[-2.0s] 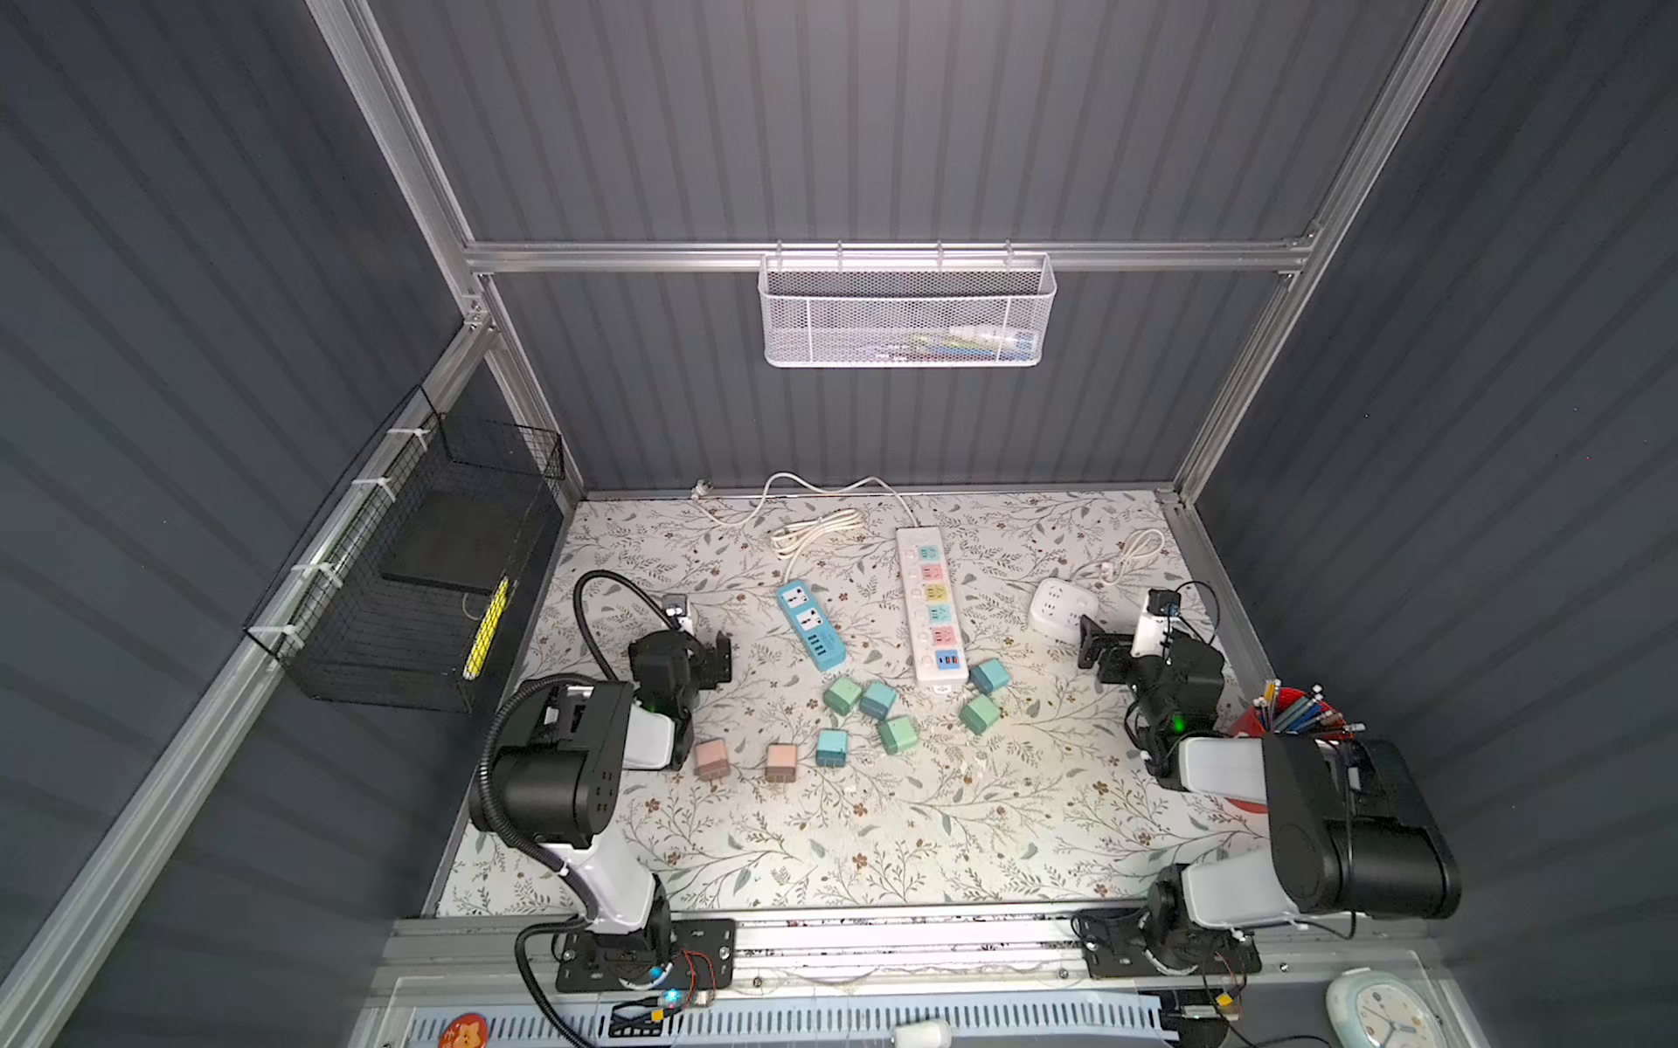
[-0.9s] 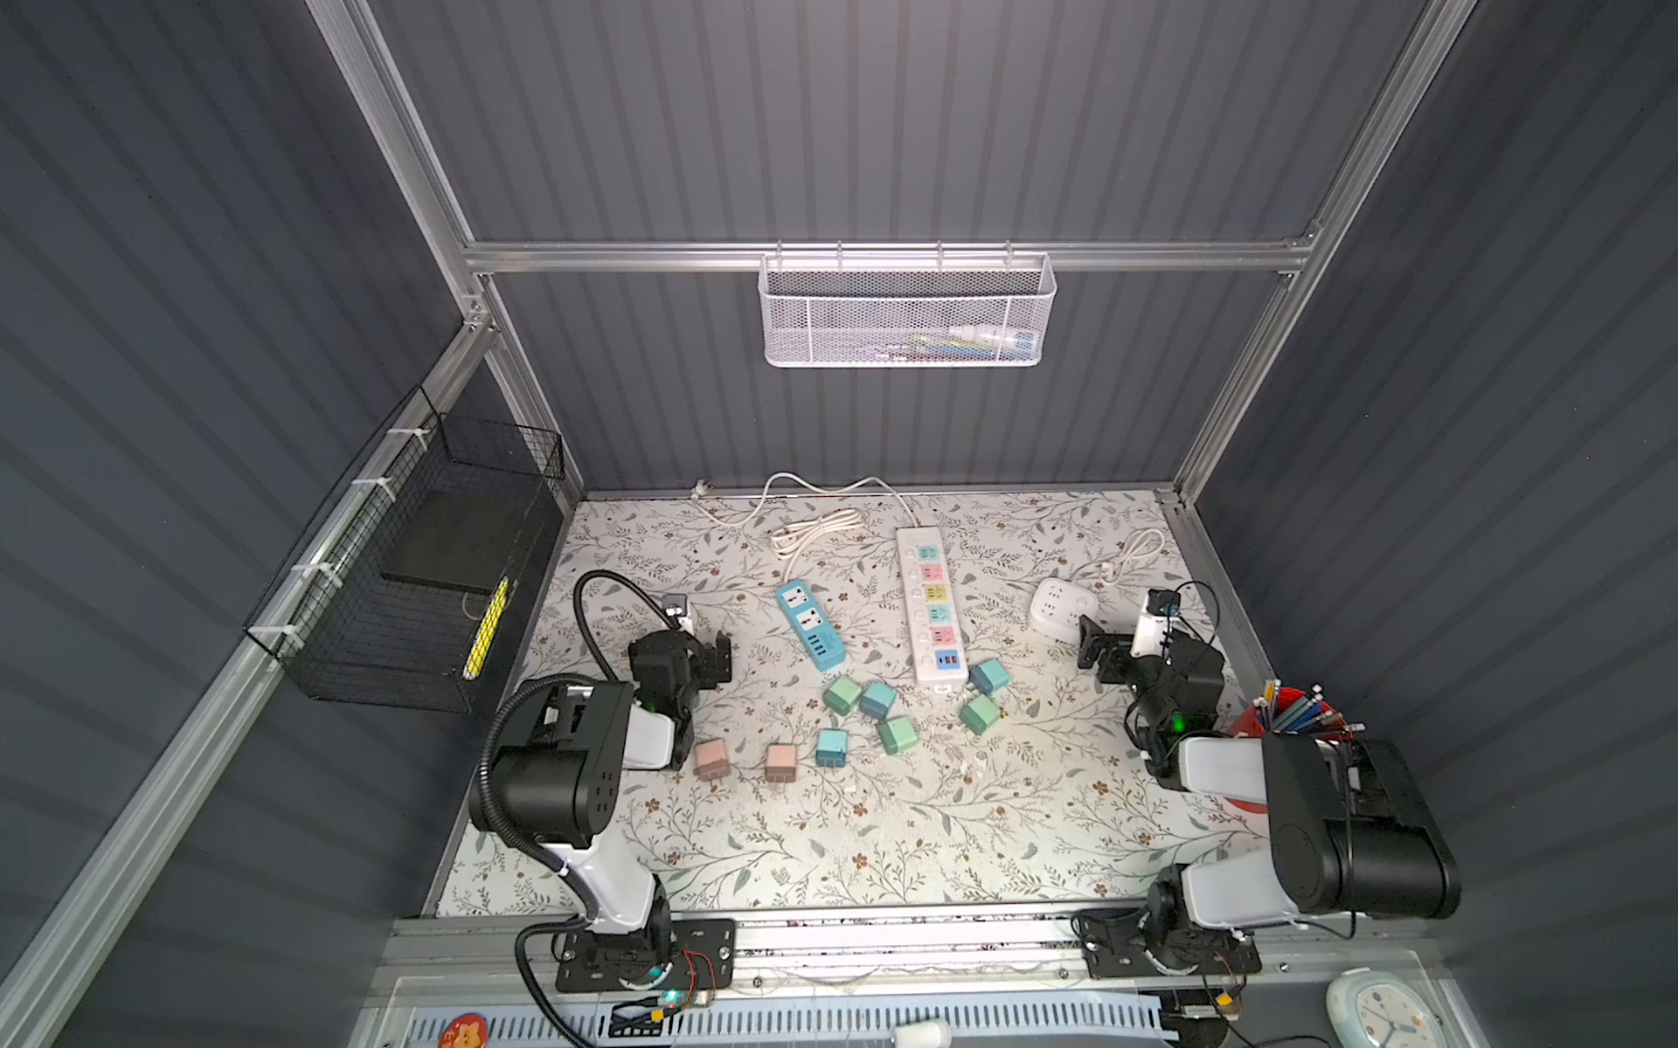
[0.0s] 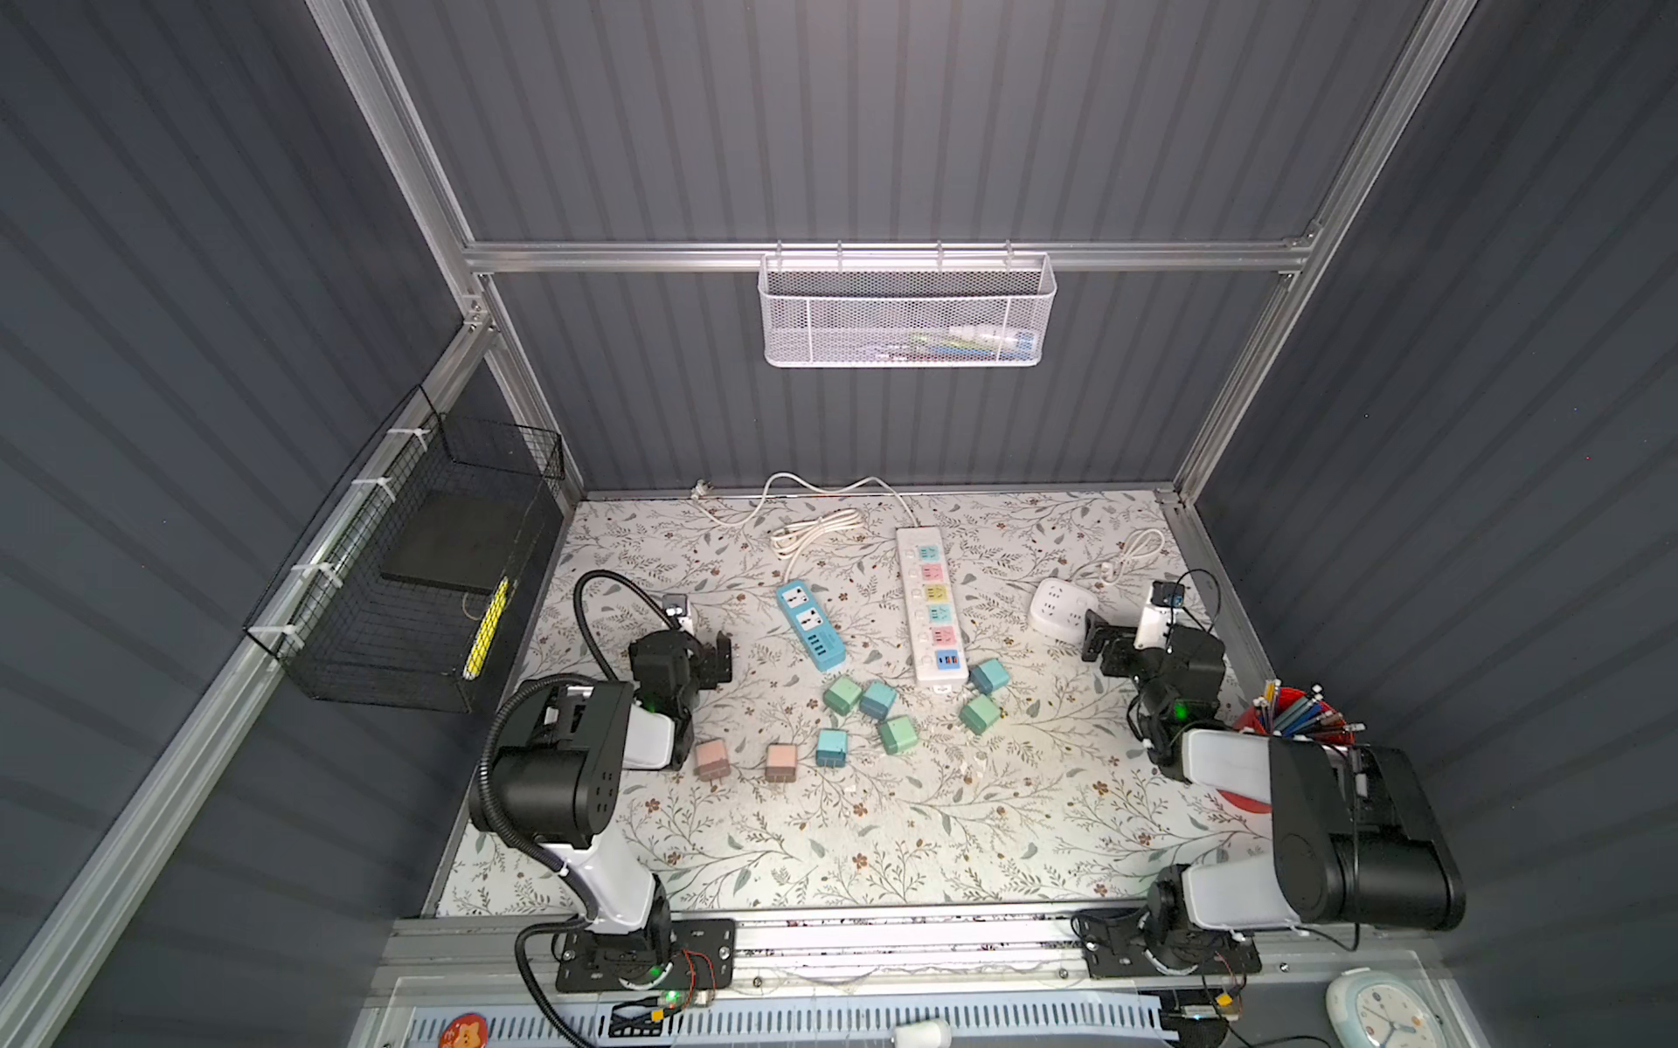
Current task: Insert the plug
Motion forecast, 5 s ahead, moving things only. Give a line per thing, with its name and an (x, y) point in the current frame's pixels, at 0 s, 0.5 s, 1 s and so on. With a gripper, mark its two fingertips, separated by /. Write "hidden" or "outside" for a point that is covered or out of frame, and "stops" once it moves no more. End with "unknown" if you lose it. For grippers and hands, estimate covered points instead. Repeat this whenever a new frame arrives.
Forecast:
white power strip: (931, 603) (931, 603) (931, 603) (931, 603) (931, 603) (932, 622) (933, 654) (933, 673) stops
robot's left gripper: (656, 637)/(718, 635) (596, 482)/(665, 453) (679, 511)/(725, 481) (775, 544)/(823, 526) (779, 559)/(827, 541) (779, 562)/(827, 543) (779, 562)/(826, 543) (778, 562)/(826, 544) (766, 568)/(814, 549) (843, 627)/(880, 630) (861, 690)/(895, 709)
robot's right gripper: (1087, 613)/(1148, 617) (1127, 488)/(1188, 516) (982, 573)/(1046, 582) (907, 612)/(966, 606) (905, 635)/(959, 628) (908, 643)/(956, 638) (912, 691)/(961, 683) (910, 712)/(968, 701) (972, 643)/(1038, 638) (1004, 673)/(1065, 672) (1007, 667)/(1062, 668)

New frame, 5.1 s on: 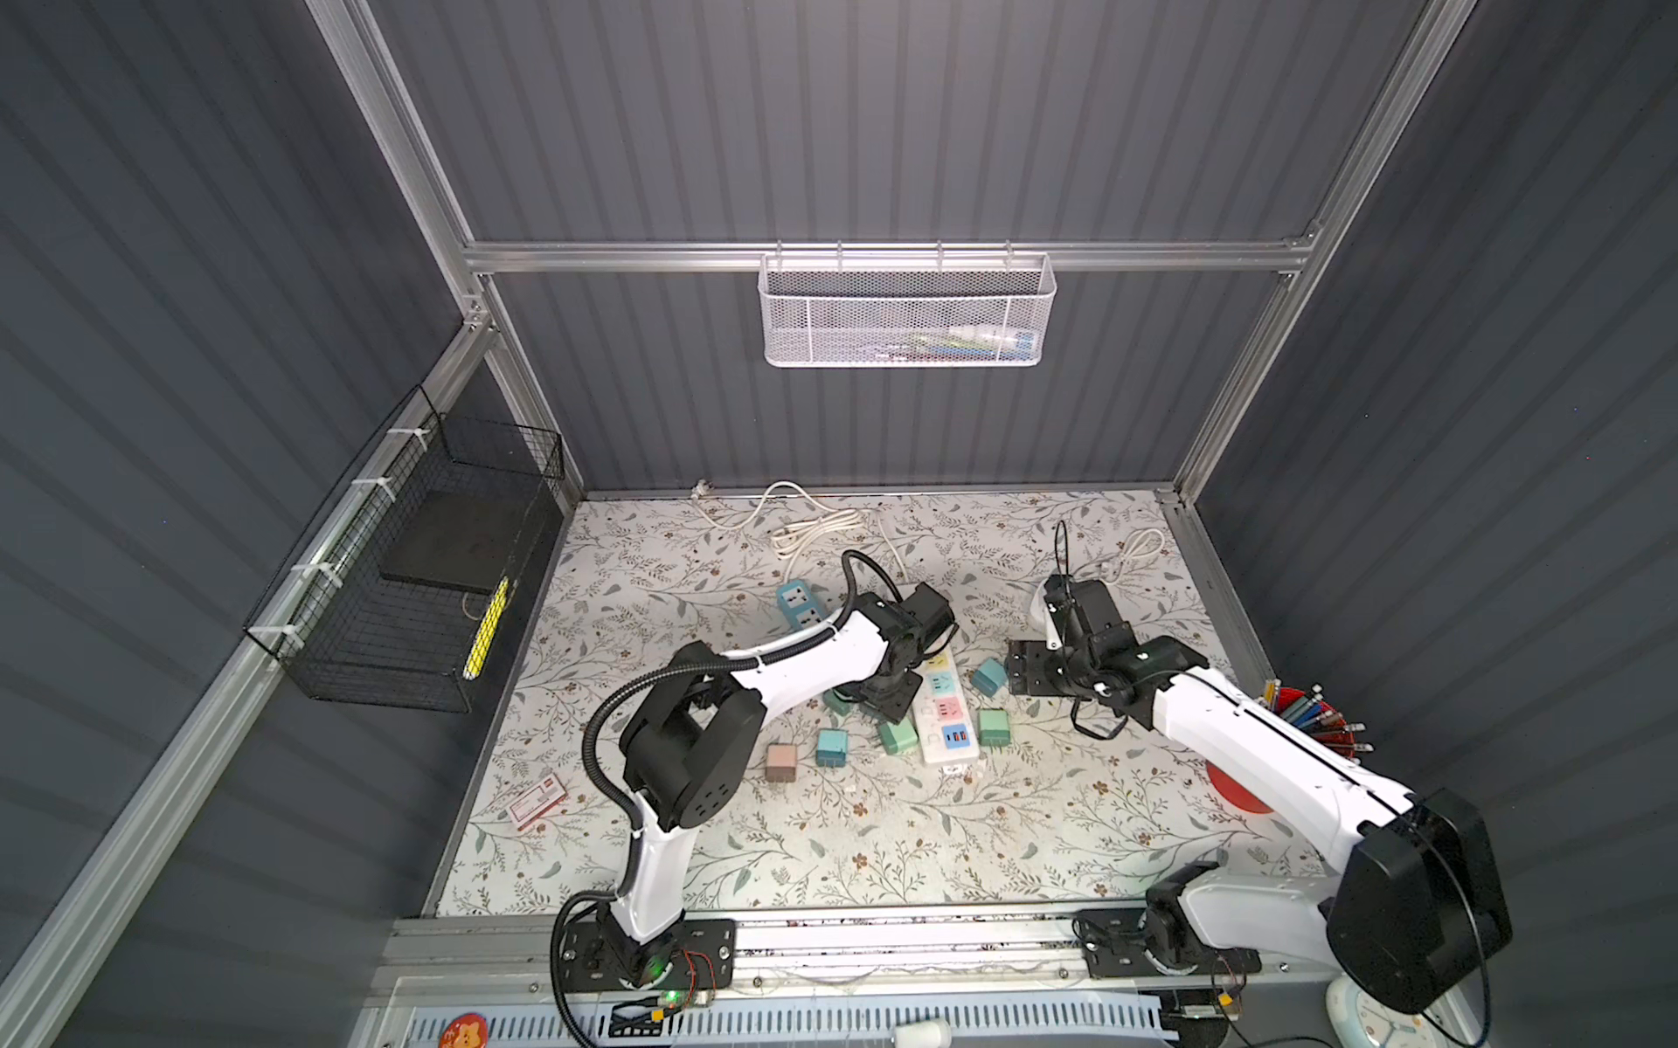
teal cube plug: hidden hidden hidden hidden hidden (889, 655) (907, 642) (915, 642) (915, 642) (926, 618) hidden
robot's left gripper: (860, 692)/(891, 711) (860, 697)/(886, 712) (861, 696)/(887, 709) (858, 700)/(885, 714) (863, 695)/(886, 706) (866, 670)/(890, 681) (899, 641)/(922, 657) (905, 642)/(928, 659) (897, 640)/(928, 662) (818, 561)/(882, 575) (781, 560)/(838, 556)
robot's right gripper: (1007, 665)/(1060, 667) (1004, 673)/(1056, 676) (1004, 674)/(1056, 677) (1002, 674)/(1054, 677) (1002, 674)/(1055, 678) (996, 671)/(1036, 673) (930, 645)/(955, 644) (904, 642)/(923, 642) (897, 641)/(909, 641) (928, 598)/(945, 596) (922, 603)/(938, 600)

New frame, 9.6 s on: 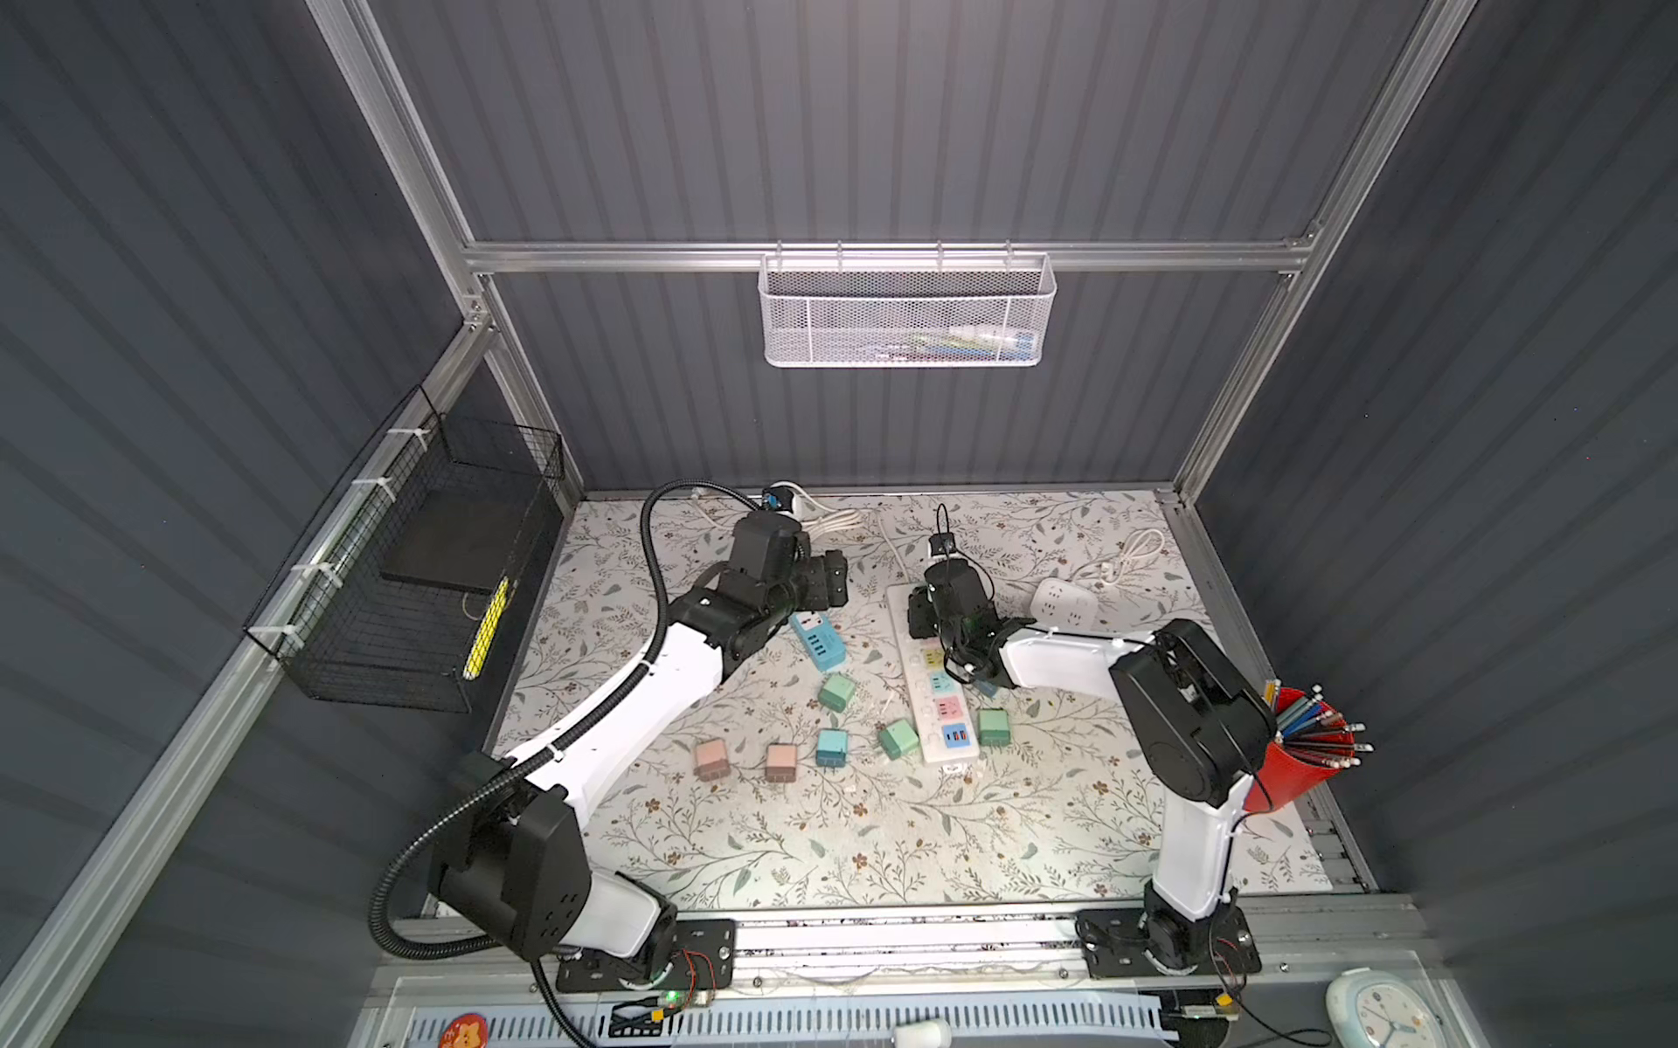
robot's left gripper: (786, 566)/(844, 564) (786, 566)/(844, 564) (786, 566)/(844, 564) (786, 566)/(844, 564) (786, 566)/(844, 564) (785, 568)/(843, 566) (782, 564)/(841, 562) (781, 564)/(840, 562) (782, 566)/(841, 563) (797, 617)/(849, 621) (803, 693)/(847, 713)
robot's right gripper: (914, 593)/(930, 592) (914, 587)/(930, 586) (913, 594)/(929, 592) (911, 593)/(927, 591) (910, 596)/(926, 594) (909, 605)/(925, 603) (895, 612)/(931, 604) (917, 580)/(955, 575) (919, 595)/(957, 591) (960, 599)/(1010, 596) (979, 648)/(1025, 649)

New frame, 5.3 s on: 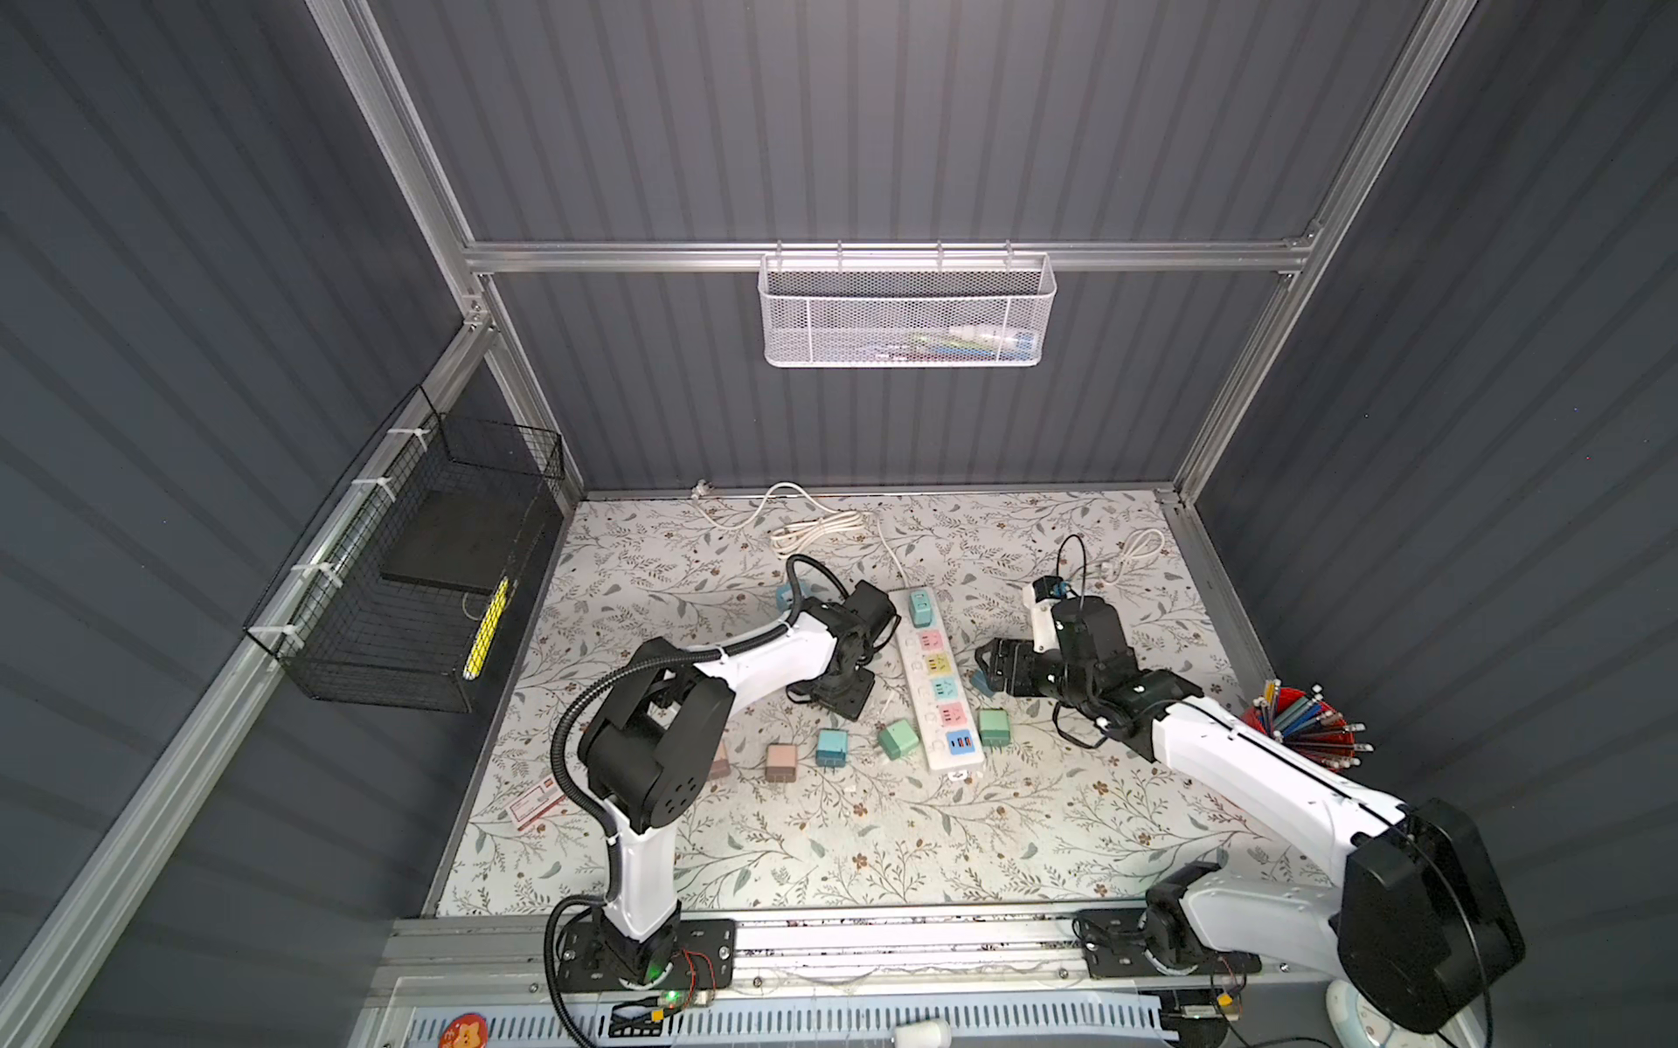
robot's left gripper: (815, 690)/(850, 707) (825, 693)/(850, 704) (894, 622)/(918, 638) (915, 628)/(936, 649) (912, 630)/(933, 651) (912, 635)/(933, 657) (855, 579)/(919, 619) (742, 559)/(810, 552) stops
robot's right gripper: (976, 654)/(1022, 656) (980, 654)/(1024, 657) (975, 632)/(1003, 634) (937, 624)/(956, 625) (914, 624)/(923, 625) (907, 635)/(917, 635) (927, 613)/(939, 613) (932, 630)/(947, 628) (923, 620)/(938, 618) stops

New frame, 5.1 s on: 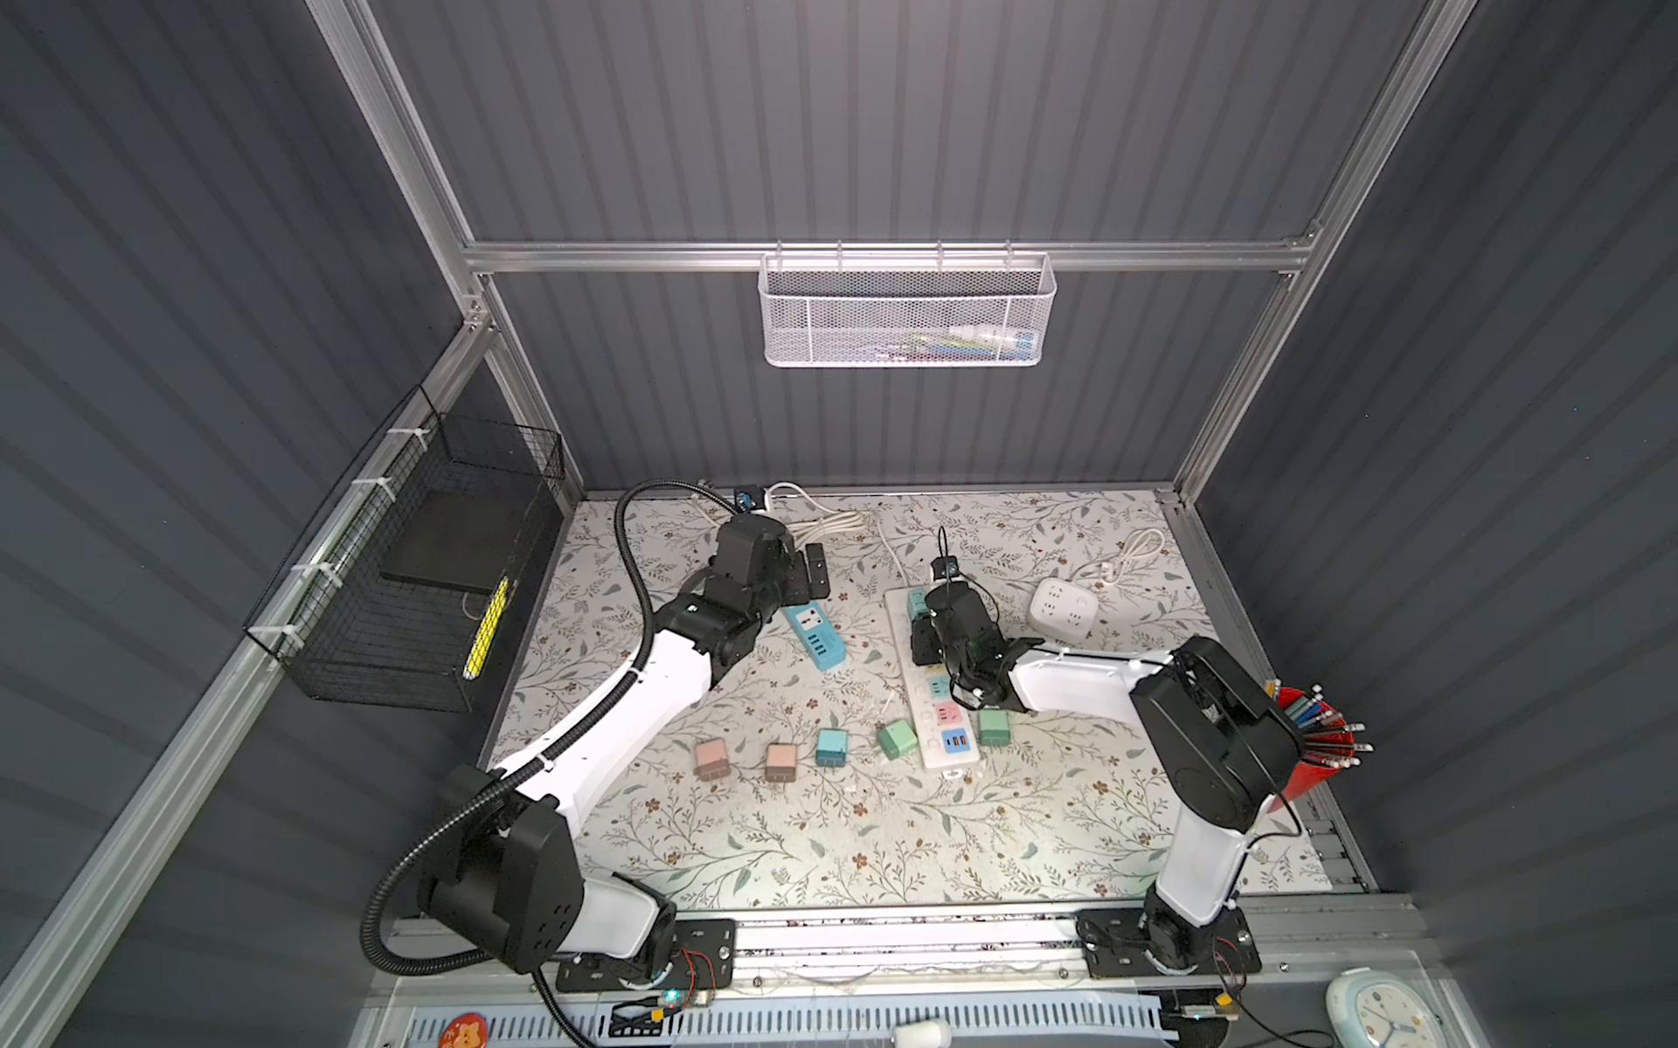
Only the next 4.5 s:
robot's left gripper: (752, 561)/(819, 554) (750, 561)/(817, 554) (751, 563)/(818, 556) (753, 564)/(820, 557) (755, 565)/(821, 559) (768, 585)/(826, 578) (804, 713)/(863, 729) (805, 761)/(851, 776) (809, 747)/(846, 760) (816, 745)/(853, 759)
robot's right gripper: (916, 622)/(932, 620) (915, 626)/(931, 625) (899, 618)/(930, 613) (923, 599)/(962, 596) (932, 620)/(970, 618) (979, 632)/(1026, 634) (985, 667)/(1043, 671) (976, 675)/(1022, 674) stops

